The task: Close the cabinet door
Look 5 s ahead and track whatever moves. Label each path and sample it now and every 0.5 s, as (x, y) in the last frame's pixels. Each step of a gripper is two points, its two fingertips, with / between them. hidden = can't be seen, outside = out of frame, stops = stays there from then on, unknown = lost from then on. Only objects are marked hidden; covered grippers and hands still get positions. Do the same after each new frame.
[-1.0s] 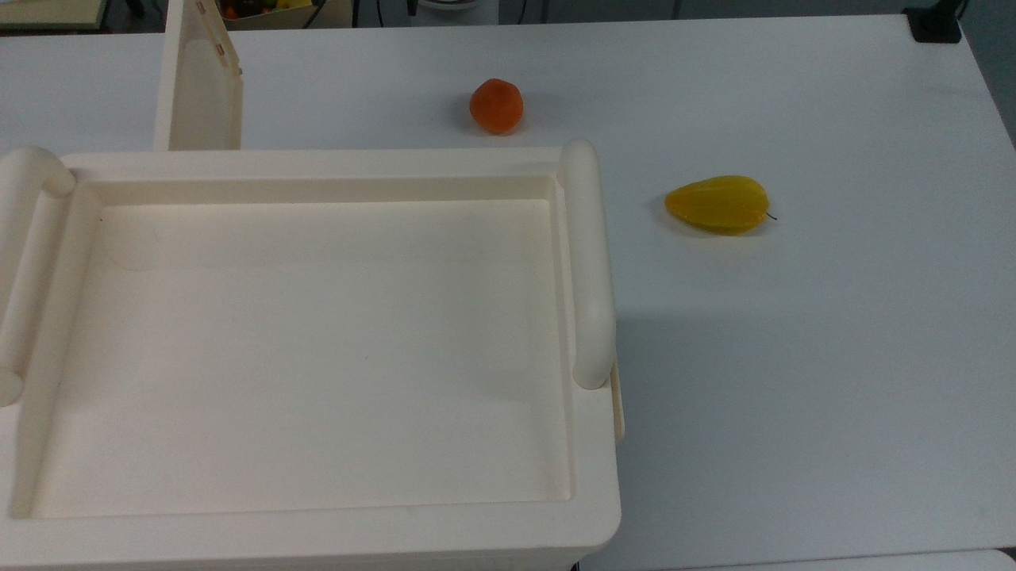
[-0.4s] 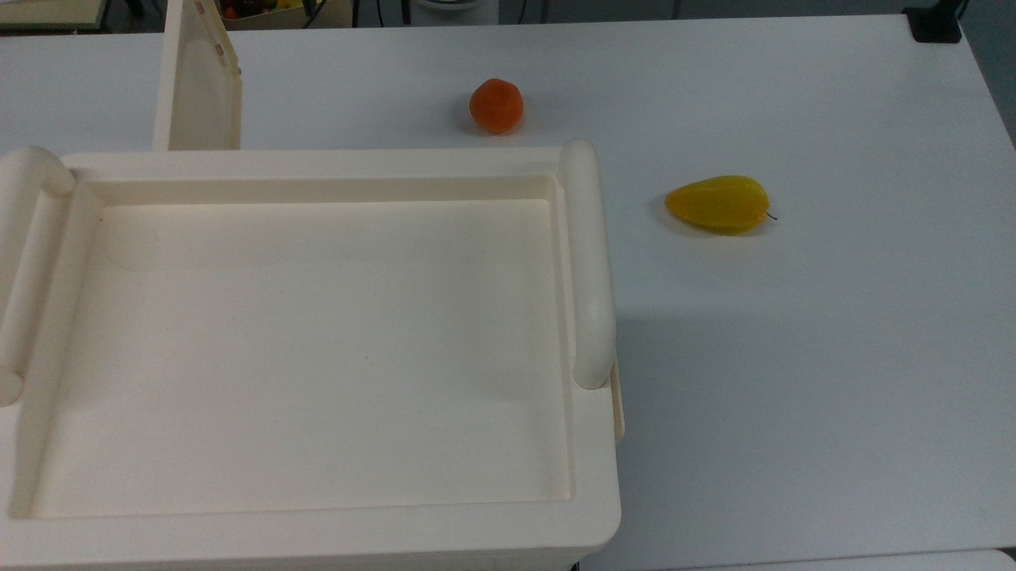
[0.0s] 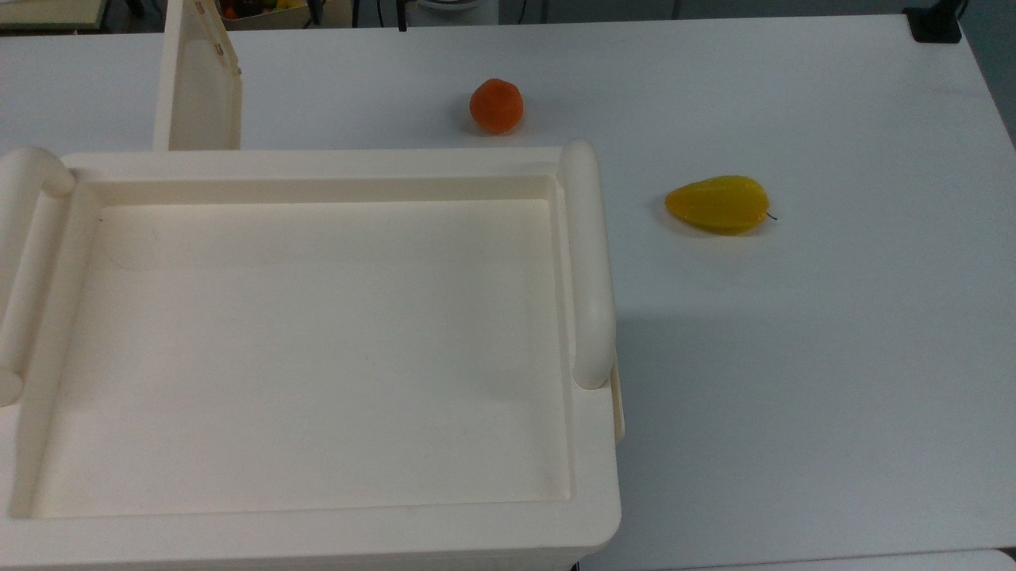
cream cabinet door: (202, 108) (202, 108) (202, 108) (202, 108) (202, 108) (202, 108) (204, 108) (240, 110) (302, 127) (362, 162) hidden
gripper: (323, 33)/(401, 39) (360, 45)/(367, 46) (326, 28)/(327, 28) outside outside outside (166, 1)/(167, 1) (236, 14)/(237, 14) (325, 49)/(325, 49) (373, 139)/(374, 139) (371, 193)/(372, 193)

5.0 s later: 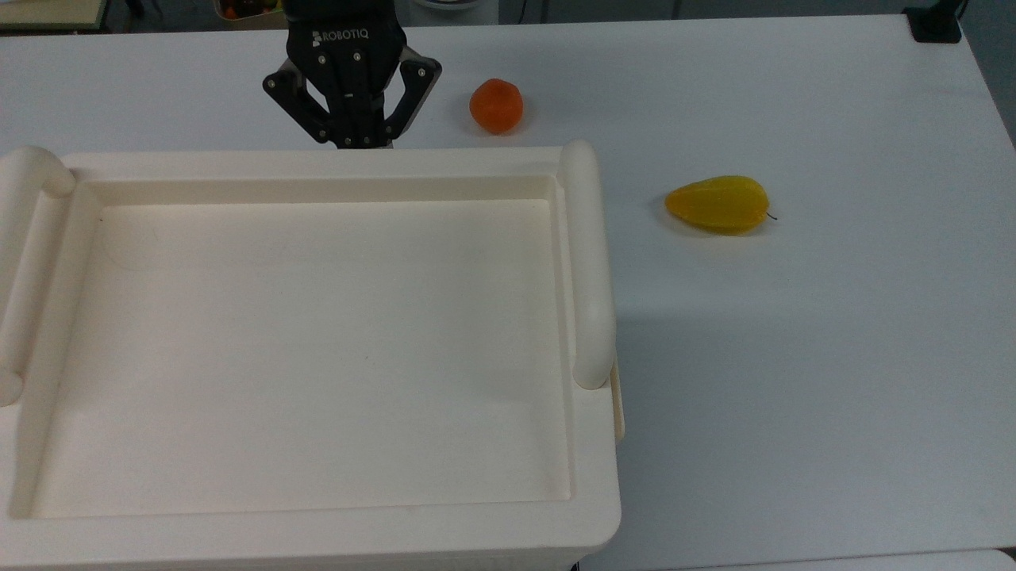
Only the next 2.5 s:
gripper: (371, 194)/(372, 194) (365, 211)/(366, 211) (362, 215)/(363, 215) (370, 223)/(371, 223) (395, 110)/(396, 110) (394, 58)/(397, 58)

